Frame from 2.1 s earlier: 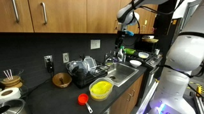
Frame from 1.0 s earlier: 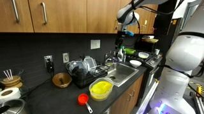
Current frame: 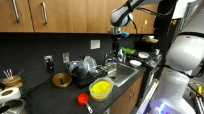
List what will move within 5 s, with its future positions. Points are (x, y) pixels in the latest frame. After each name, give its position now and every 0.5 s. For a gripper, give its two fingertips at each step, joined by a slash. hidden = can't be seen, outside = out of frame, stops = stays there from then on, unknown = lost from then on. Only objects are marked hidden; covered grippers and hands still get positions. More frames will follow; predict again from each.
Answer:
gripper: (117, 52)/(115, 54) (116, 55)/(114, 58) (112, 56)/(111, 60) (104, 58)/(104, 63) (99, 57)/(99, 63) (101, 57)/(101, 61) (101, 57)/(102, 62) (91, 57)/(93, 62) (83, 62)/(85, 68) (78, 67)/(81, 74) (76, 70)/(79, 77)

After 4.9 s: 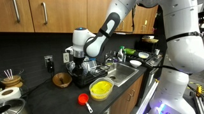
gripper: (77, 69)/(79, 76) (77, 72)/(80, 80) (81, 76)/(83, 83) (82, 78)/(85, 85) (83, 80)/(86, 87) (81, 80)/(84, 88) (83, 83)/(87, 90) (85, 87)/(89, 93) (84, 87)/(89, 93) (84, 87)/(89, 93) (81, 87)/(86, 93)

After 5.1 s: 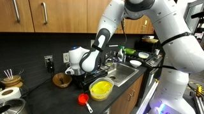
gripper: (81, 87)/(86, 93) (79, 88)/(85, 94) (78, 89)/(84, 95) (78, 91)/(83, 97) (77, 93)/(83, 99) (78, 93)/(83, 98) (78, 92)/(84, 97) (78, 93)/(84, 98) (79, 95)/(82, 97) (80, 96)/(81, 96) (80, 96)/(80, 97)

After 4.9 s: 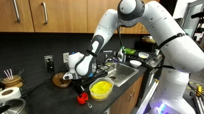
red measuring cup with metal handle: (84, 100) (81, 102) (79, 103) (79, 103) (81, 103) (82, 102) (84, 98) (85, 95) (88, 90) (90, 86) (91, 82)
gripper: (80, 96)/(81, 96) (77, 98)/(77, 98) (75, 98)/(75, 98) (75, 100)/(76, 100) (77, 100)/(77, 100) (79, 96)/(79, 97) (81, 91)/(82, 92) (83, 89)/(83, 90) (86, 86)/(86, 86) (90, 82)/(90, 82) (92, 79)/(93, 79)

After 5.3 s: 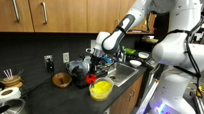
red measuring cup with metal handle: (91, 80) (88, 81) (85, 82) (84, 81) (83, 80) (83, 80) (85, 81) (89, 81) (92, 81) (94, 81) (98, 81)
gripper: (90, 77)/(90, 77) (86, 78)/(86, 78) (83, 79)/(84, 80) (82, 77)/(82, 78) (81, 77)/(81, 77) (81, 77)/(81, 77) (86, 80)/(86, 80) (93, 82)/(93, 82) (95, 80)/(95, 80) (96, 78)/(96, 79) (101, 80)/(101, 80)

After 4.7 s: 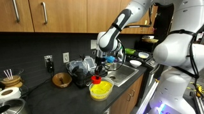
red measuring cup with metal handle: (95, 80) (99, 81) (101, 81) (101, 79) (100, 79) (99, 79) (100, 79) (99, 81) (98, 83) (98, 85) (99, 87)
gripper: (98, 79)/(98, 79) (103, 80)/(102, 80) (105, 79)/(105, 79) (105, 77)/(104, 77) (103, 77)/(102, 78) (103, 78)/(102, 78) (103, 78)/(103, 78) (103, 79)/(102, 79) (102, 81)/(102, 81) (101, 83)/(101, 83) (103, 85)/(103, 85)

